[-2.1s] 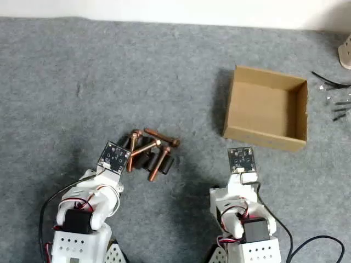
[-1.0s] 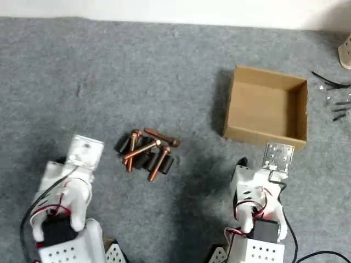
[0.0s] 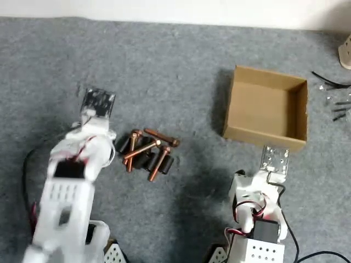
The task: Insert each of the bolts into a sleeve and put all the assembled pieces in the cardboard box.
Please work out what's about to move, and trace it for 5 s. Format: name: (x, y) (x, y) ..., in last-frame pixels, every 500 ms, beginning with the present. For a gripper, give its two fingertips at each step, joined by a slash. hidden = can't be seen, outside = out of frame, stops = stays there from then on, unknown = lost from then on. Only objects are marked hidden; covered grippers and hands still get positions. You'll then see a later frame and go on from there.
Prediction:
copper bolt: (143, 149) (143, 149) (143, 149) (143, 149) (144, 150) (146, 152) (148, 153) stops
copper bolt: (160, 163) (160, 163) hidden hidden hidden hidden (172, 169) stops
black sleeve: (166, 165) (166, 165) hidden hidden hidden hidden (182, 175) (182, 175) (183, 175) (183, 175) (187, 176)
black sleeve: (151, 162) (151, 162) hidden hidden hidden hidden hidden hidden (163, 157) stops
black sleeve: (141, 161) (141, 161) hidden hidden hidden hidden (148, 164) stops
left gripper: (93, 134)/(97, 135) (102, 148)/(106, 149) (104, 151)/(107, 152) (103, 151)/(107, 152) (102, 151)/(106, 152) (101, 151)/(104, 151) stops
right gripper: (239, 171)/(243, 170) (240, 168)/(244, 167) (206, 165)/(213, 163) (163, 163)/(175, 160) (149, 163)/(164, 160) (155, 164)/(173, 162) (161, 165)/(181, 165) (168, 168)/(188, 168) (175, 173)/(193, 173) (175, 172)/(191, 173) (181, 172)/(194, 173)

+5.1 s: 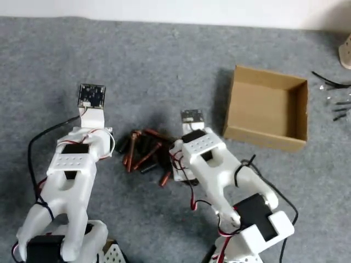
copper bolt: (148, 156) (148, 156) (148, 156) (148, 156) (149, 156) (150, 157) (151, 158) (152, 159) stops
black sleeve: (188, 176) (190, 175) hidden (200, 164) hidden hidden hidden hidden hidden hidden hidden
black sleeve: (149, 165) (149, 165) (149, 165) (149, 166) (149, 166) (149, 168) (151, 170) (152, 173) stops
black sleeve: (145, 145) (145, 145) (145, 145) (145, 145) (148, 145) (150, 146) (151, 148) (152, 149) (152, 148) (152, 147) (154, 144)
left gripper: (99, 151)/(103, 151) (99, 151)/(103, 151) (102, 151)/(107, 151) (114, 150)/(125, 153) (120, 150)/(134, 154) (124, 150)/(140, 155) (125, 150)/(142, 155) (126, 150)/(144, 155) (127, 149)/(143, 154) (130, 150)/(143, 154) (133, 149)/(142, 152)
right gripper: (183, 172)/(195, 173) (186, 170)/(199, 170) (195, 165)/(207, 166) (195, 163)/(207, 163) (198, 165)/(210, 166) stops

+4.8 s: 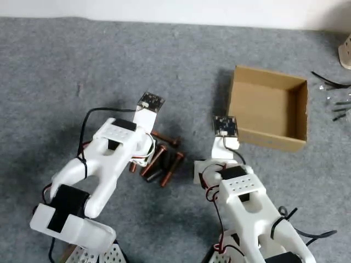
copper bolt: (135, 153) (138, 153) (134, 156) hidden hidden (123, 139) (119, 130) (125, 121) (130, 112) (150, 118) (154, 118)
black sleeve: hidden hidden hidden hidden (203, 157) (202, 152) (204, 135) (186, 140) (168, 145) hidden hidden
black sleeve: (152, 147) (155, 140) (156, 139) (156, 139) (156, 139) (156, 139) (156, 139) (156, 139) (156, 139) hidden hidden
left gripper: (132, 150)/(141, 153) (135, 148)/(143, 151) (133, 150)/(141, 153) (129, 151)/(137, 154) (126, 152)/(133, 155) (120, 139)/(127, 141) (116, 125)/(125, 128) (120, 119)/(131, 120) (124, 113)/(137, 113) (145, 118)/(157, 119) (148, 118)/(161, 118)
right gripper: (200, 167)/(212, 167) (200, 167)/(212, 167) (200, 167)/(212, 167) (198, 162)/(210, 162) (196, 157)/(209, 157) (196, 152)/(208, 152) (196, 134)/(210, 135) (178, 139)/(192, 138) (161, 144)/(174, 140) (154, 147)/(167, 142) (154, 147)/(167, 143)

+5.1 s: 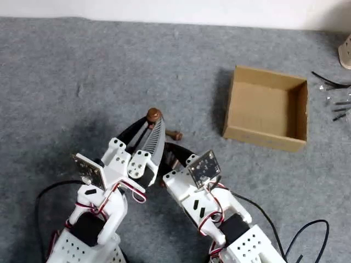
copper bolt: (154, 117) (157, 128) (161, 135) (169, 141) (190, 135) (210, 128) (228, 130) (236, 140) (255, 130) (274, 121) hidden
black sleeve: hidden hidden hidden (169, 147) (190, 140) (210, 133) (227, 136) (235, 146) hidden hidden hidden
left gripper: (148, 117)/(161, 117) (152, 128)/(164, 130) (155, 135)/(168, 138) (147, 134)/(186, 148) (124, 126)/(148, 138) (102, 117)/(110, 127) (103, 124)/(106, 125) (103, 124)/(106, 125) (105, 125)/(108, 126) stops
right gripper: (154, 147)/(167, 143) (154, 147)/(167, 142) (156, 147)/(170, 142) (163, 147)/(177, 141) (182, 138)/(197, 135) (202, 129)/(217, 129) (219, 131)/(233, 131) (227, 141)/(242, 142) (248, 130)/(260, 134) (268, 119)/(278, 127) (264, 121)/(280, 133)

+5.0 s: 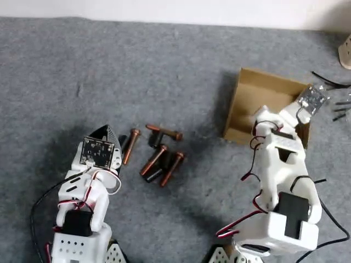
copper bolt: (172, 169) (172, 169) (173, 170) (175, 171) (176, 173) (179, 175) (182, 178) stops
black sleeve: (166, 160) (166, 160) hidden hidden hidden hidden hidden (179, 156) (180, 150) (182, 146) (185, 142)
left gripper: (106, 125)/(110, 126) (106, 125)/(110, 126) (106, 125)/(110, 126) (106, 125)/(110, 126) (106, 125)/(110, 126) (106, 125)/(110, 126) (106, 125)/(110, 126) (106, 125)/(110, 126) (106, 124)/(110, 125) (113, 130)/(120, 132) (120, 136)/(130, 140)
right gripper: (264, 121)/(280, 133) (217, 123)/(233, 126) (198, 136)/(214, 137) (180, 149)/(195, 147) (161, 162)/(177, 158) (166, 163)/(180, 159) (172, 163)/(184, 160) (173, 156)/(185, 152) (173, 148)/(185, 143) (175, 144)/(188, 139) (177, 140)/(190, 134)

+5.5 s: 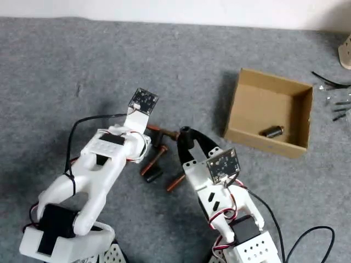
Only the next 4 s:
copper bolt: (131, 146) (131, 146) (131, 146) (126, 146) (129, 116) (143, 98) (151, 97) (150, 100) (152, 102)
left gripper: (126, 142)/(140, 147) (127, 142)/(138, 145) (128, 141)/(136, 144) (123, 140)/(132, 143) (126, 110)/(135, 113) (139, 94)/(149, 97) (146, 94)/(158, 97) (144, 99)/(157, 103) (145, 102)/(158, 105)

